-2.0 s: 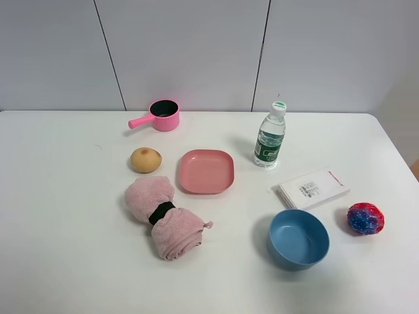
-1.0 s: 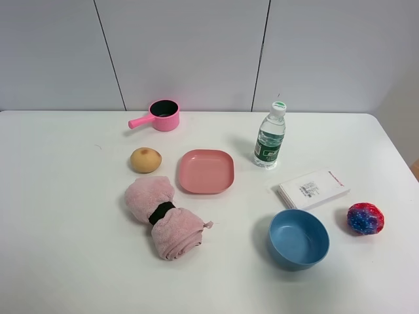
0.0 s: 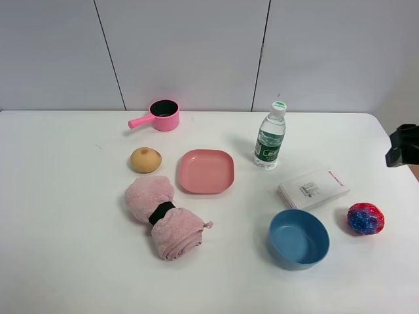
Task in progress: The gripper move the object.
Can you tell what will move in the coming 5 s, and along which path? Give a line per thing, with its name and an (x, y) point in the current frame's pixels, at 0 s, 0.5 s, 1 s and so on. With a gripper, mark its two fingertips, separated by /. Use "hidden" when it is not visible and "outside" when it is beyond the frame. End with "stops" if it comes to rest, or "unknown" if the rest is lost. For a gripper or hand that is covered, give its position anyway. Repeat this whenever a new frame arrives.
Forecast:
red and blue speckled ball: (365, 218) (365, 218) (365, 218) (365, 218) (366, 218) (365, 187) (290, 86) (174, 92) (116, 145) (109, 181) (103, 208)
black robot gripper: (391, 165)/(395, 147) (370, 183)/(370, 167) (368, 200)/(366, 185) (355, 214)/(357, 199) (352, 221)/(357, 205) (347, 193)/(354, 177) (273, 94)/(282, 79) (157, 105)/(172, 88) (99, 161)/(114, 142) (96, 198)/(110, 178) (91, 226)/(105, 206)

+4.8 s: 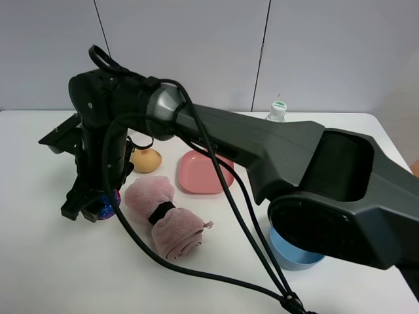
red and blue speckled ball: (103, 202) (104, 218) (101, 227) (104, 227) (105, 231) (106, 231) (106, 230) (108, 229) (108, 229) (108, 231) (108, 233)
black robot gripper: (90, 220)/(104, 200) (93, 236)/(106, 215) (91, 245)/(104, 223) (94, 246)/(106, 223) (96, 250)/(108, 226) (96, 249)/(108, 226) (97, 248)/(109, 225) (98, 247)/(110, 224) (99, 247)/(111, 224) (95, 246)/(112, 219) (56, 201)/(81, 187)

